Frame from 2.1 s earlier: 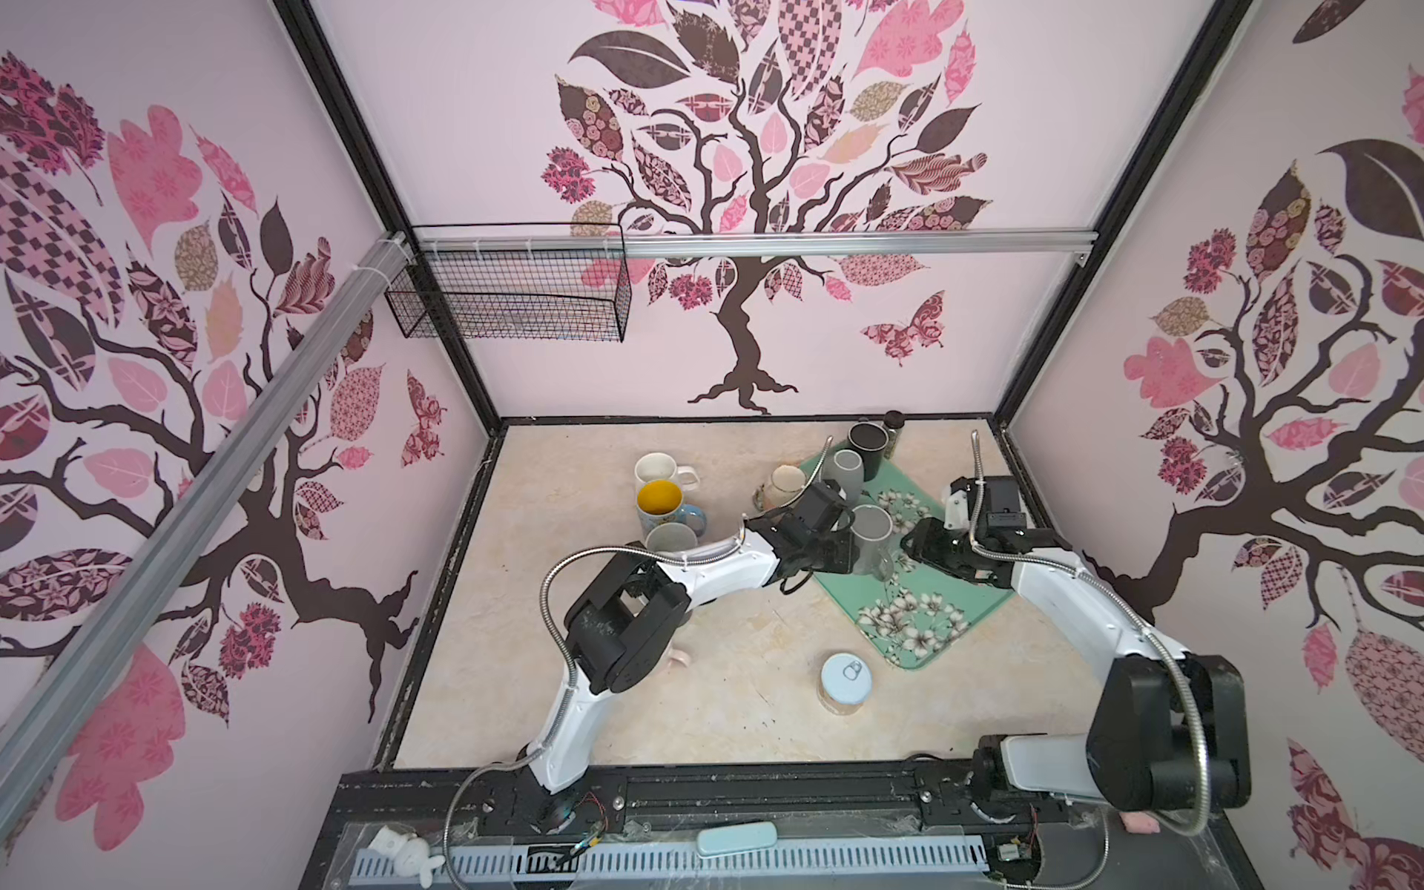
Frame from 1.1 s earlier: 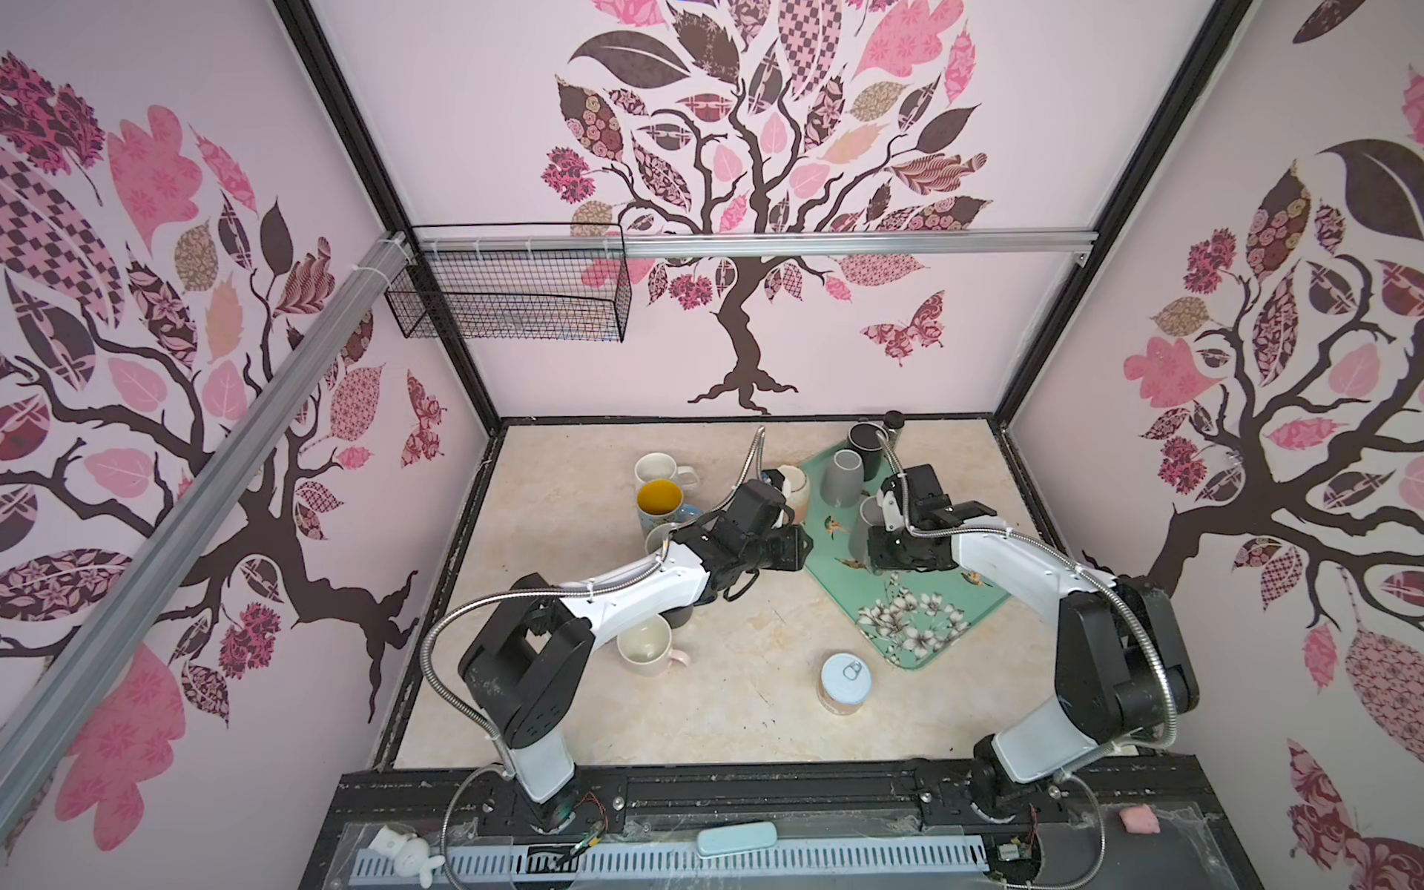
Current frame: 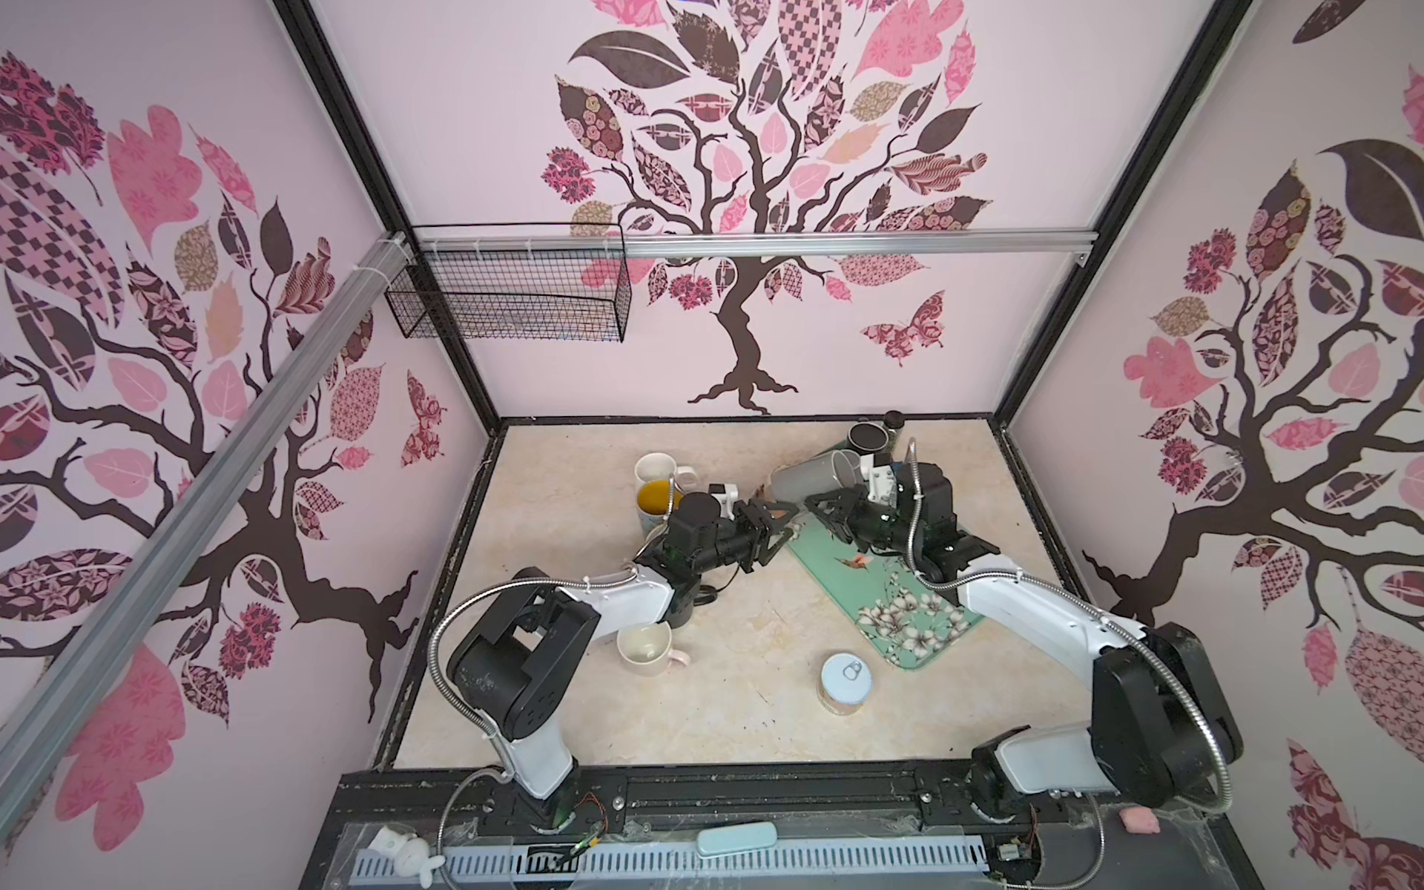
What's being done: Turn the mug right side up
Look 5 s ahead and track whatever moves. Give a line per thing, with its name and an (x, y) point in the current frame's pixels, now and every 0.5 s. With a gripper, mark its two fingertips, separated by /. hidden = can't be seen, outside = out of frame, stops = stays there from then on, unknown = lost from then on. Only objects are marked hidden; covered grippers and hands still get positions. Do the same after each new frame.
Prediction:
large dark grey mug: (814, 483) (810, 481) (793, 483) (776, 485) (758, 482) (736, 458) (724, 449) stops
left gripper: (792, 530)/(797, 510) (797, 523)/(803, 507) (782, 517)/(784, 503) (768, 512)/(765, 499) (757, 502)/(750, 491) (759, 476)/(752, 467) (758, 458)/(749, 451) (754, 467)/(747, 458) (755, 468)/(746, 458) (760, 474)/(752, 458) (764, 486)/(760, 469)
right gripper: (814, 512)/(810, 501) (814, 514)/(810, 501) (819, 516)/(812, 501) (824, 519)/(815, 502) (829, 522)/(818, 505) (835, 532)/(824, 516) (839, 550)/(825, 535) stops

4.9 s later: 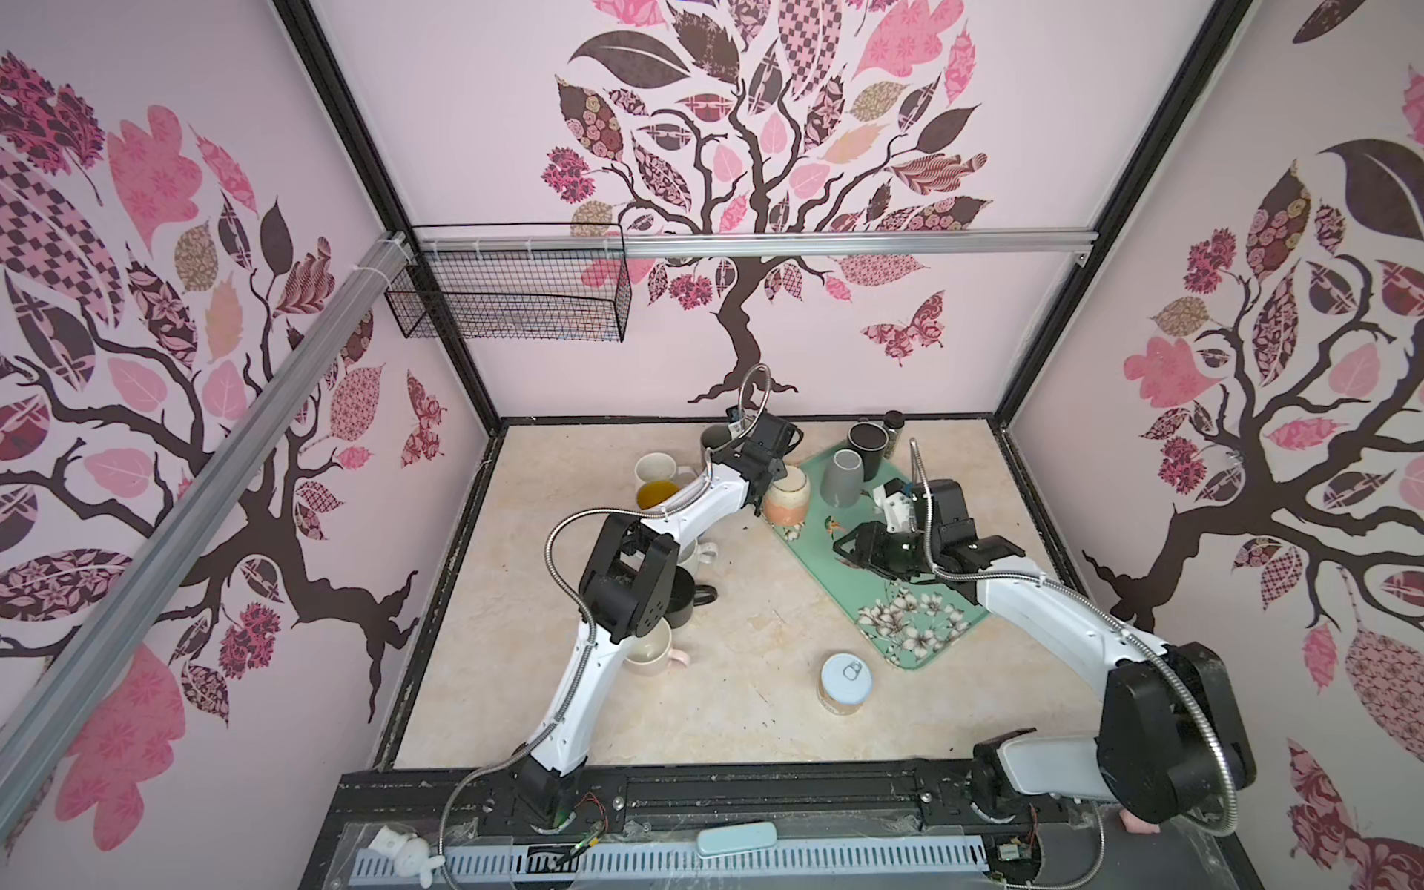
orange and cream mug: (785, 496) (785, 496) (785, 496) (796, 498) (831, 525) (842, 535) (847, 540) (850, 541) (845, 532) stops
left gripper: (765, 483)/(761, 465) (761, 497)/(755, 484) (760, 505)/(755, 492) (772, 507)/(769, 494) (812, 527)/(809, 512) (827, 520)/(823, 506) (835, 506)/(829, 492) (828, 521)/(821, 507) (843, 564)/(838, 547) (823, 570)/(820, 553) (788, 577)/(788, 559)
right gripper: (846, 558)/(832, 545) (852, 549)/(838, 534) (854, 545)/(841, 530) (856, 547)/(843, 533) (873, 544)/(861, 529) (863, 557)/(853, 542) (847, 575)/(837, 561) (856, 575)/(847, 562) (873, 549)/(862, 536) (855, 557)/(850, 542) (839, 562)/(837, 549)

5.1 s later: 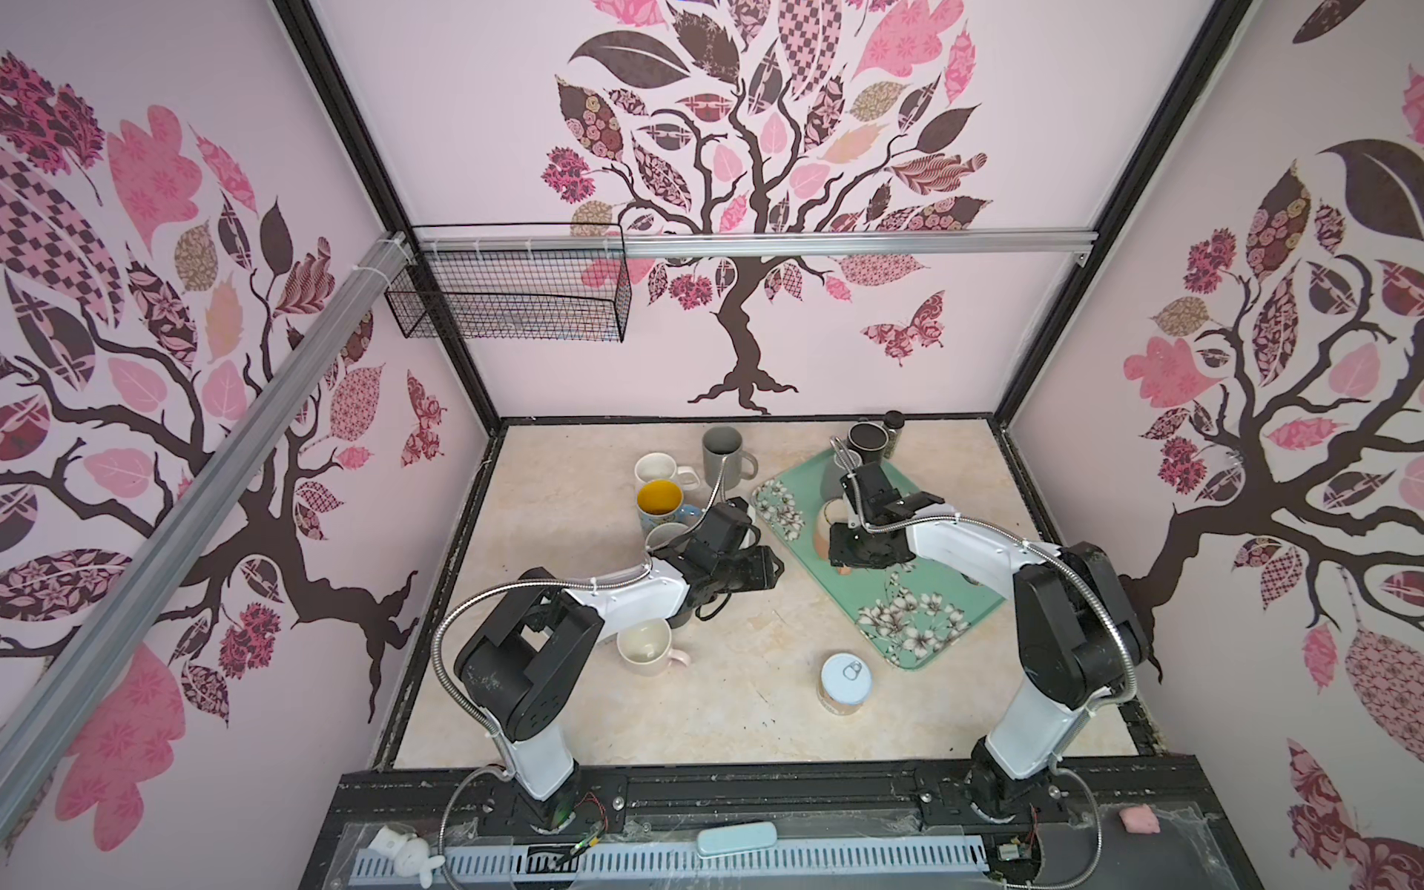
orange and cream mug: (839, 532) (843, 528) (836, 492) (811, 465) (797, 460) (792, 458) (792, 487) (785, 512) (770, 521) (760, 512) (751, 503)
left gripper: (781, 578)/(781, 561) (770, 560)/(774, 542) (750, 531)/(758, 512) (756, 522)/(768, 501) (767, 523)/(782, 500) (774, 515)/(785, 496) (780, 533)/(783, 521) (777, 546)/(778, 534) (768, 546)/(763, 536) (761, 542)/(752, 536) (753, 536)/(742, 532)
right gripper: (837, 563)/(834, 550) (838, 563)/(834, 550) (835, 534)/(829, 523) (811, 508)/(804, 497) (797, 500)/(790, 489) (794, 496)/(788, 485) (792, 525)/(783, 514) (808, 541)/(798, 525) (828, 542)/(817, 527) (837, 550)/(826, 535) (841, 554)/(828, 539)

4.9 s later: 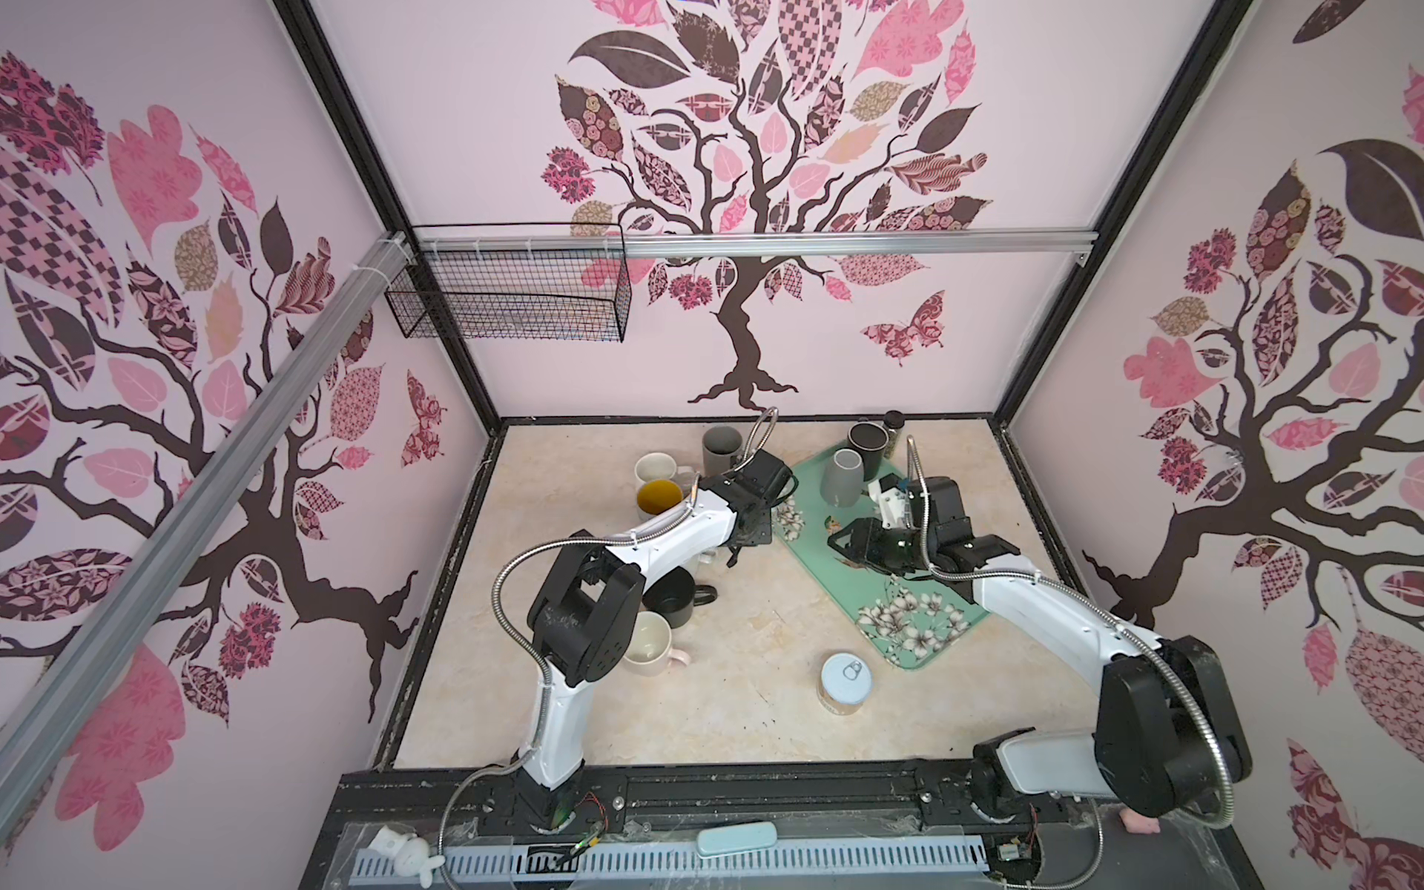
orange and cream mug: (754, 505) (740, 494) (725, 483) stops
small light grey mug: (843, 476) (843, 476) (843, 476) (843, 476) (843, 476) (843, 476) (843, 476) (843, 476) (843, 476) (839, 489) (848, 525)
left gripper: (754, 538)/(743, 534) (748, 526)/(738, 522) (741, 514)/(732, 510) (736, 523)/(728, 518) (743, 518)/(734, 514) (754, 510)/(745, 501) (750, 484)/(741, 474) (741, 490)/(731, 479) (728, 498)/(716, 487) (730, 507)/(719, 496) (748, 516)/(741, 501)
right gripper: (841, 554)/(828, 538) (841, 555)/(828, 541) (841, 556)/(828, 543) (843, 558)/(830, 543) (843, 558)/(830, 543) (846, 558)/(832, 545) (844, 498)/(835, 483) (838, 458)/(831, 444) (834, 454)/(828, 441) (837, 467)/(828, 454) (846, 498)/(837, 485)

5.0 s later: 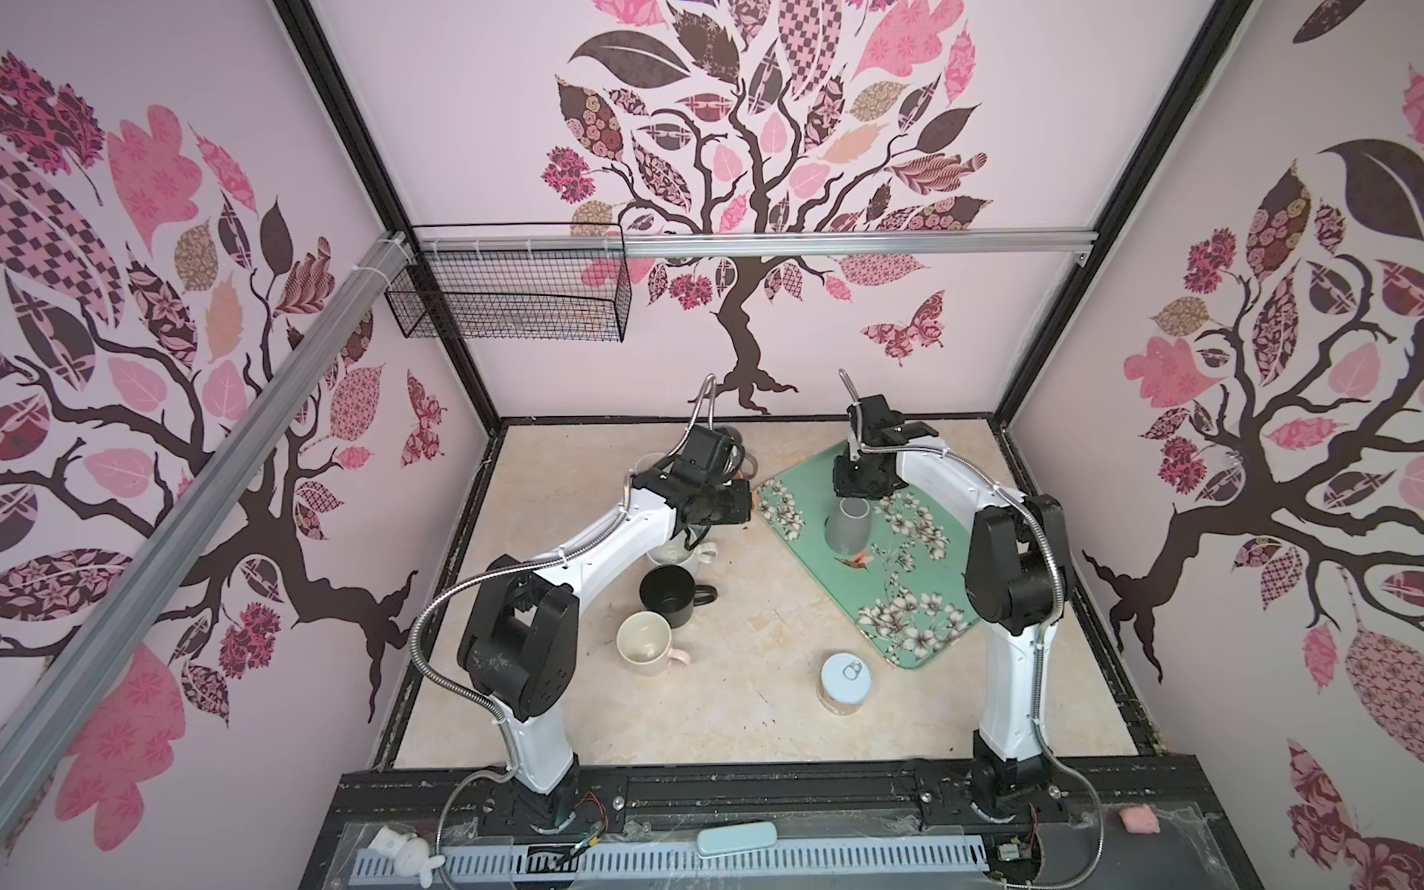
small light grey mug: (848, 525) (855, 525) (857, 523) (839, 514) (819, 510) (819, 510) (819, 510) (824, 507) stops
left gripper: (748, 516)/(741, 501) (817, 555)/(813, 538) (870, 578)/(868, 561) (857, 550)/(852, 534) (828, 538)/(823, 523) (792, 547)/(787, 530) (768, 555)/(763, 537) (763, 558)/(760, 541) (754, 560)/(753, 541) (745, 563)/(746, 543) (734, 560)/(737, 540)
right gripper: (846, 498)/(837, 485) (855, 483)/(846, 468) (868, 478)/(857, 463) (874, 514)/(866, 501) (877, 536)/(866, 523) (852, 532)/(843, 517) (835, 533)/(829, 517) stops

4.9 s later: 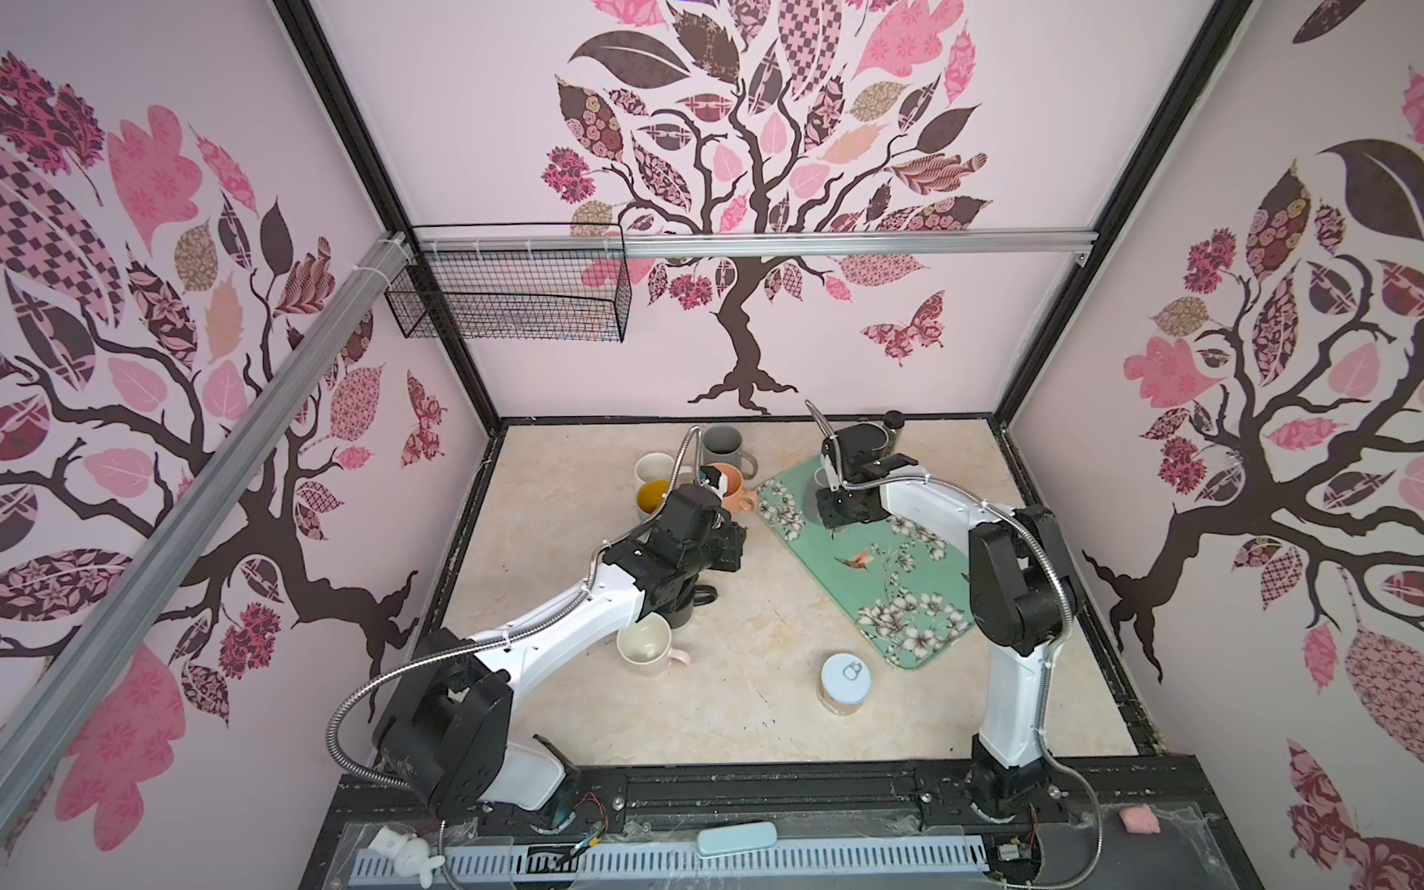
small light grey mug: (828, 498) (829, 494) (809, 457) (780, 422) (769, 413) (768, 417) (768, 428) (768, 433) (768, 434) (774, 439) (788, 483)
left gripper: (736, 563)/(739, 543) (722, 549)/(728, 529) (716, 519)/(727, 499) (731, 491)/(743, 471) (743, 483)/(755, 463) (748, 480)/(760, 461) (752, 475)/(763, 458) (749, 482)/(760, 464) (748, 483)/(760, 464) (758, 480)/(766, 465) (779, 514)/(783, 503)
right gripper: (830, 525)/(823, 514) (830, 525)/(823, 514) (811, 493)/(806, 482) (783, 460)/(778, 449) (771, 451)/(767, 439) (770, 454)/(765, 444) (771, 463)/(765, 454) (772, 467)/(765, 458) (772, 467)/(765, 458) (779, 473)/(772, 462) (814, 514)/(805, 496)

